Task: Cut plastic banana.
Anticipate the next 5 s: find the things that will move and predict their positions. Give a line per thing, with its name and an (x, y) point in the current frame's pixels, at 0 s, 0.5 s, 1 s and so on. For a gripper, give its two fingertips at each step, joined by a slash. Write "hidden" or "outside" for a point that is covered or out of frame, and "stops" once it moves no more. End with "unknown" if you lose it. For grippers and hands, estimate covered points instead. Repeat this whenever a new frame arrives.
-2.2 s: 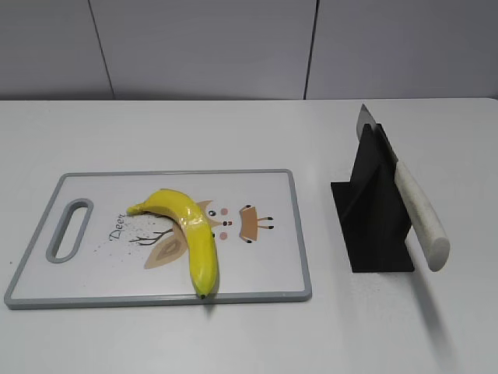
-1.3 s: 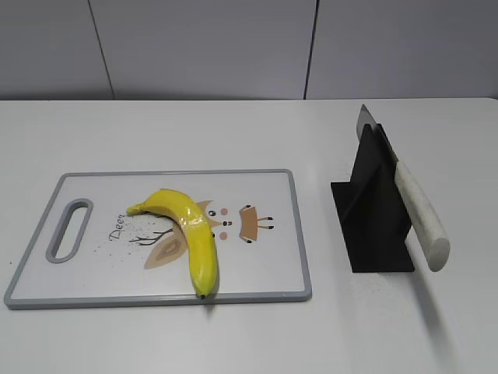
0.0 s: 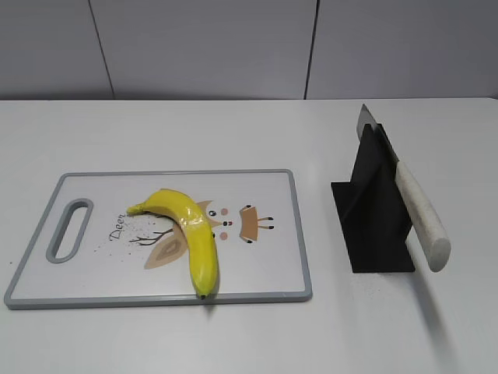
white-handled knife: (403, 186) (403, 186) (403, 186) (403, 186) (411, 159) (419, 130) (427, 101) (433, 24) (376, 54) (311, 99) (220, 129)
robot's left gripper: outside outside outside outside outside outside outside outside outside outside (19, 70)/(27, 126)
robot's right gripper: outside outside (429, 210)/(477, 203) (400, 232)/(443, 229) (408, 241)/(426, 240) (406, 222)/(425, 222) (434, 146)/(454, 146) (450, 58)/(471, 56) (405, 94)/(419, 85) (367, 124)/(374, 112) (300, 144)/(301, 131)

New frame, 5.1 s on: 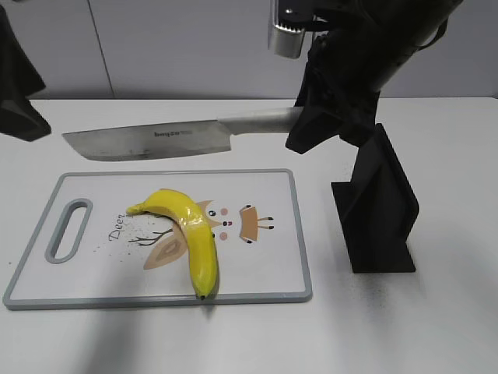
white-handled knife: (205, 134) (196, 135) (205, 149) (214, 174) (222, 197) (218, 168) (211, 133) (211, 130) (215, 129) (249, 87) (332, 57)
robot's left gripper: (33, 82)/(35, 137) (99, 129)/(94, 166) (111, 159)/(111, 159) (139, 202)/(139, 202) (155, 226)/(155, 226) (143, 186)/(143, 186) (127, 161)/(127, 161) (138, 130)/(139, 175) (114, 62)/(121, 117) outside outside
robot's right gripper: (294, 145)/(293, 132) (282, 141)/(279, 128) (289, 142)/(287, 129) (291, 186)/(290, 175) (294, 221)/(292, 210) (295, 173)/(294, 161) (297, 149)/(295, 136) (290, 144)/(289, 131) (293, 141)/(292, 129) (293, 119)/(301, 111) (346, 93)/(361, 90)

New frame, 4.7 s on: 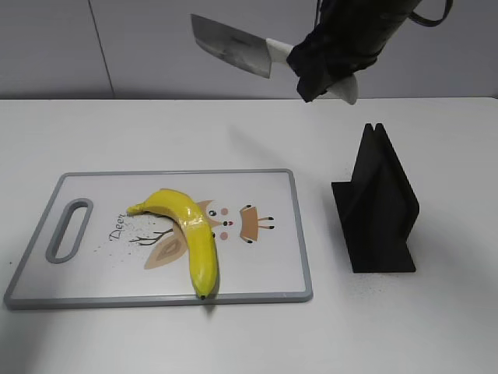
white-handled knife: (273, 58) (376, 58) (418, 103) (420, 136) (414, 147) (415, 148) (416, 149) (411, 168) (407, 186) (405, 192) (405, 192)
robot's right gripper: (303, 95)/(315, 90) (391, 92)/(409, 90) (425, 145)/(445, 146) (423, 181)/(443, 182) (414, 203)/(432, 203) (422, 181)/(442, 182) (416, 196)/(435, 197) (419, 223)/(438, 223) (390, 223)/(452, 221) (484, 260)/outside outside

